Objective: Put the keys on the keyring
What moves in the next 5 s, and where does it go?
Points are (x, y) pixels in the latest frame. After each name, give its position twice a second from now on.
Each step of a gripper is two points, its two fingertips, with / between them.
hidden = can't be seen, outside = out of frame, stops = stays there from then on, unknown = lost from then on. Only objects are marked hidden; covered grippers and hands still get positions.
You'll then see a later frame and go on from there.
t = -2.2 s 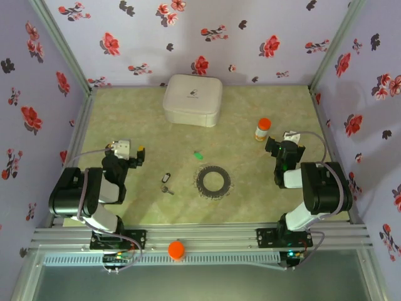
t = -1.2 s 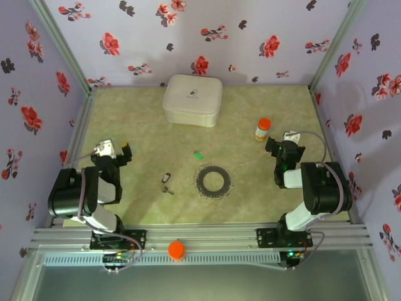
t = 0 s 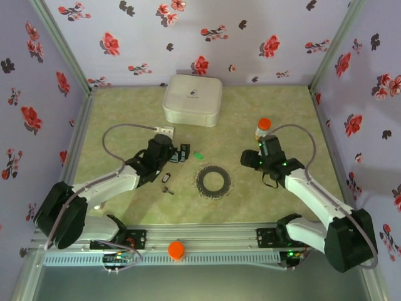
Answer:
robot's left gripper: (163, 142)/(185, 145) (175, 156)/(196, 160) (184, 148)/(205, 152) (185, 147)/(206, 152) (186, 148)/(207, 152) (187, 148)/(208, 153) (188, 148)/(209, 153) stops
robot's right gripper: (246, 157)/(260, 161) (238, 175)/(249, 180) (234, 180)/(241, 188) (234, 184)/(238, 190) (234, 184)/(238, 190) (232, 182)/(236, 187) (233, 179)/(237, 185) (234, 180)/(238, 187) (234, 181)/(238, 187) (232, 181)/(236, 187) (231, 181)/(234, 186)

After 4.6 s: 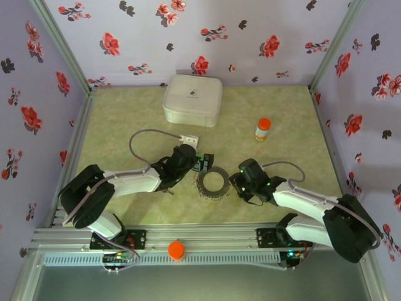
metal disc with keyrings: (213, 182) (213, 182) (213, 182) (213, 182) (213, 182) (212, 174) (222, 150) (213, 156) (206, 168) (203, 168) (201, 168)
robot's left gripper: (190, 150)/(210, 155) (190, 149)/(211, 155) (191, 149)/(211, 155) (191, 149)/(211, 155) (190, 150)/(211, 155) (186, 146)/(207, 151) (161, 131)/(182, 136) (168, 131)/(182, 139) (176, 135)/(188, 151) (191, 147)/(194, 157) (195, 154)/(197, 163)
robot's right gripper: (231, 181)/(235, 187) (231, 181)/(234, 187) (231, 181)/(233, 186) (231, 182)/(233, 186) (233, 183)/(233, 183) (230, 168)/(230, 168) (222, 142)/(223, 142) (211, 142)/(211, 142) (208, 150)/(209, 150) (204, 157)/(204, 156) (202, 155)/(202, 155)

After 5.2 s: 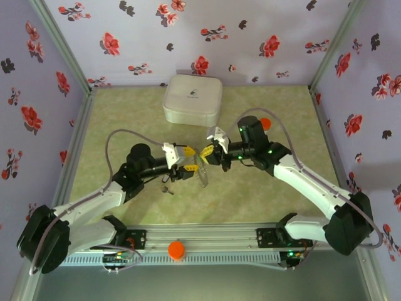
metal disc with keyrings: (200, 167) (201, 172) (200, 172) (201, 172) (201, 173) (203, 175) (202, 177) (199, 177) (196, 178) (197, 181) (197, 184)
robot's left gripper: (195, 153)/(199, 165) (190, 148)/(196, 159) (192, 156)/(195, 163) (196, 165)/(197, 166) (197, 168)/(197, 168) (198, 168)/(198, 171) (199, 167)/(199, 170) (199, 168)/(199, 169) (195, 166)/(196, 166) (196, 170)/(196, 171) (197, 177)/(197, 177)
robot's right gripper: (201, 157)/(201, 156) (199, 161)/(199, 160) (200, 161)/(200, 161) (201, 162)/(201, 161) (200, 162)/(200, 161) (199, 164)/(199, 164) (199, 166)/(199, 166) (198, 167)/(198, 166) (205, 168)/(206, 160) (206, 174)/(207, 167) (202, 180)/(202, 175)

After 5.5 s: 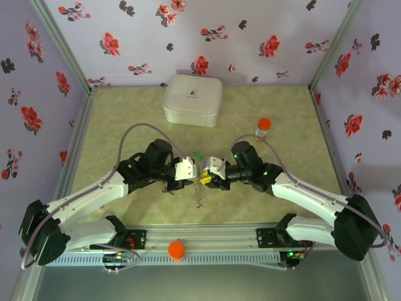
robot's left gripper: (197, 179)/(197, 179) (197, 180)/(197, 181) (191, 168)/(193, 177) (194, 169)/(194, 173) (195, 171)/(196, 175) (195, 171)/(196, 176) (195, 171)/(196, 175) (195, 173)/(195, 174) (196, 172)/(196, 173) (195, 178)/(195, 178) (196, 179)/(196, 179)
robot's right gripper: (201, 181)/(202, 176) (200, 181)/(200, 180) (200, 181)/(200, 180) (201, 175)/(201, 174) (198, 174)/(198, 174) (197, 174)/(197, 173) (197, 173)/(197, 173) (197, 177)/(197, 173) (202, 178)/(203, 171) (204, 184)/(204, 177) (198, 183)/(198, 178)

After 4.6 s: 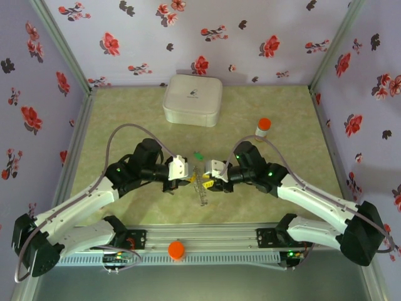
metal disc with keyrings: (199, 186) (199, 185) (199, 185) (199, 185) (197, 186) (197, 182) (197, 182) (193, 177) (176, 160) (157, 145) (156, 147)
robot's left gripper: (195, 178)/(195, 178) (196, 179)/(196, 179) (196, 180)/(196, 180) (189, 166)/(191, 178) (193, 171)/(194, 177) (195, 169)/(196, 175) (196, 173)/(196, 173) (193, 170)/(193, 170) (175, 149)/(175, 149) (148, 136)/(148, 137) (147, 138)/(148, 138)
robot's right gripper: (204, 185)/(203, 178) (198, 182)/(198, 178) (198, 182)/(198, 179) (200, 180)/(200, 179) (200, 177)/(200, 176) (198, 173)/(198, 173) (198, 174)/(199, 166) (202, 175)/(203, 167) (202, 149)/(209, 143) (194, 148)/(202, 145) (189, 145)/(198, 144)

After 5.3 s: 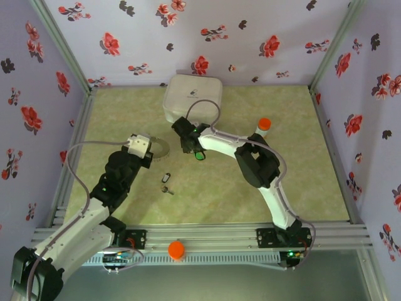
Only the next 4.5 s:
metal disc with keyrings: (155, 148) (158, 150) (162, 152) (169, 154) (176, 156) stops
robot's left gripper: (147, 138)/(148, 138) (150, 139)/(150, 139) (155, 141)/(156, 141) (165, 144)/(166, 144) (172, 147)/(172, 148) stops
robot's right gripper: (189, 147)/(197, 147) (191, 150)/(197, 149) (202, 158)/(207, 157) (213, 165)/(221, 163) (212, 163)/(219, 164) (213, 165)/(217, 166) stops

